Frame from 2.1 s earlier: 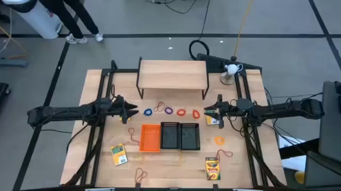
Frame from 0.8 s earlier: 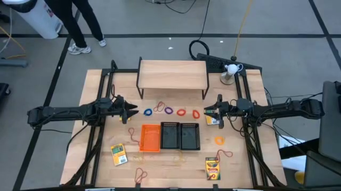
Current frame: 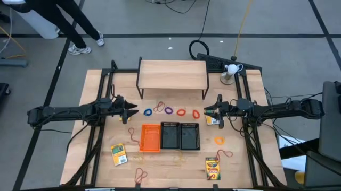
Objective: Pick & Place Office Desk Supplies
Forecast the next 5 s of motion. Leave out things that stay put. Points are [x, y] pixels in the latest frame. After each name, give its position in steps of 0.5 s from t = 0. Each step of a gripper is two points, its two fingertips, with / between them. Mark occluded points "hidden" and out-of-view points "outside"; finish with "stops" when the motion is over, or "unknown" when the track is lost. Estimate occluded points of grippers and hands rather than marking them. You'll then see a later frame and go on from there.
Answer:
robot's right gripper: [205, 114]/[205, 111] [206, 110]/[206, 107] [207, 122]/[206, 119] [206, 118]/[207, 116] [203, 110]/[203, 107] [213, 109]/[214, 105] [210, 111]/[211, 107] stops

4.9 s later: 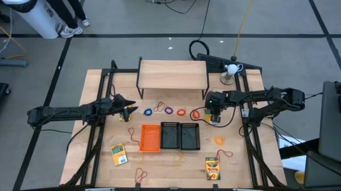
yellow crayon box: [212, 116] [209, 115] [209, 113] [200, 109] [189, 125] [179, 126] [174, 125] [170, 125] [170, 124] [171, 127] [171, 127]
robot's right gripper: [210, 111]/[210, 108] [210, 109]/[210, 108] [211, 106]/[211, 106] [206, 104]/[206, 104] [196, 116]/[196, 116] [186, 119]/[186, 119] [178, 121]/[178, 121] [177, 120]/[177, 120] [177, 120]/[177, 120] [177, 125]/[177, 123] [178, 136]/[177, 132]

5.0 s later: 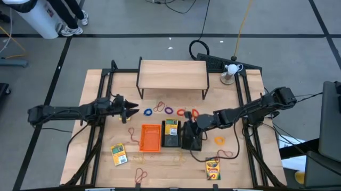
robot's left gripper: [139, 106]/[140, 111] [137, 112]/[135, 119] [132, 108]/[134, 115] [117, 128]/[119, 135] [113, 136]/[115, 143] [113, 141]/[115, 148] stops
robot's right gripper: [178, 136]/[177, 132] [184, 135]/[183, 131] [186, 127]/[185, 124] [185, 118]/[185, 115] [184, 121]/[184, 119] stops

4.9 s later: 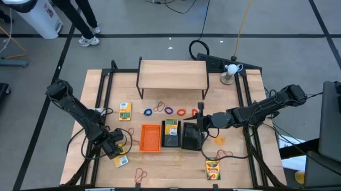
yellow crayon box: [119, 156] [121, 159] [125, 160] [129, 150] [142, 138] [155, 132] [162, 133] [168, 134] [169, 136] [170, 135] [170, 133]
robot's left gripper: [112, 141]/[115, 147] [117, 147]/[118, 151] [120, 150]/[120, 150] [125, 146]/[125, 146] [133, 137]/[133, 137] [152, 127]/[152, 127] [163, 129]/[163, 129] [164, 130]/[164, 130] [164, 132]/[164, 132] [164, 133]/[164, 134] [167, 130]/[166, 135]

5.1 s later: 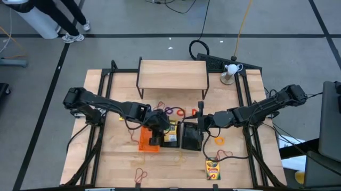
robot's left gripper: [165, 129]/[165, 135] [137, 120]/[138, 126] [124, 123]/[125, 129] [120, 125]/[123, 130] [124, 125]/[128, 129] [123, 123]/[128, 126] [117, 122]/[122, 126] [117, 119]/[122, 122] [120, 115]/[125, 118] [125, 118]/[126, 118] [126, 116]/[126, 116]

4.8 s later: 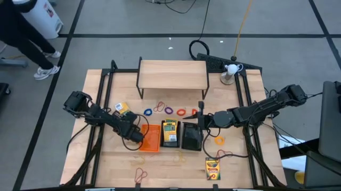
yellow crayon box: [125, 111] [132, 109] [139, 107] [147, 119] [156, 128] [167, 126] [168, 128] [169, 130] [171, 134] stops
robot's left gripper: [126, 118]/[126, 118] [126, 111]/[126, 111] [133, 108]/[133, 108] [141, 115]/[141, 115] [153, 131]/[153, 131] [159, 132]/[159, 132] [162, 137]/[162, 137] [162, 139]/[162, 139] [164, 134]/[164, 136] [169, 122]/[169, 127] [163, 101]/[164, 106]
robot's right gripper: [183, 121]/[183, 119] [183, 121]/[183, 119] [183, 121]/[183, 119] [183, 121]/[183, 119] [183, 121]/[184, 118] [186, 120]/[187, 118] [186, 120]/[187, 118] [186, 120]/[187, 118] [186, 120]/[187, 118] [190, 120]/[190, 117] [197, 117]/[197, 115]

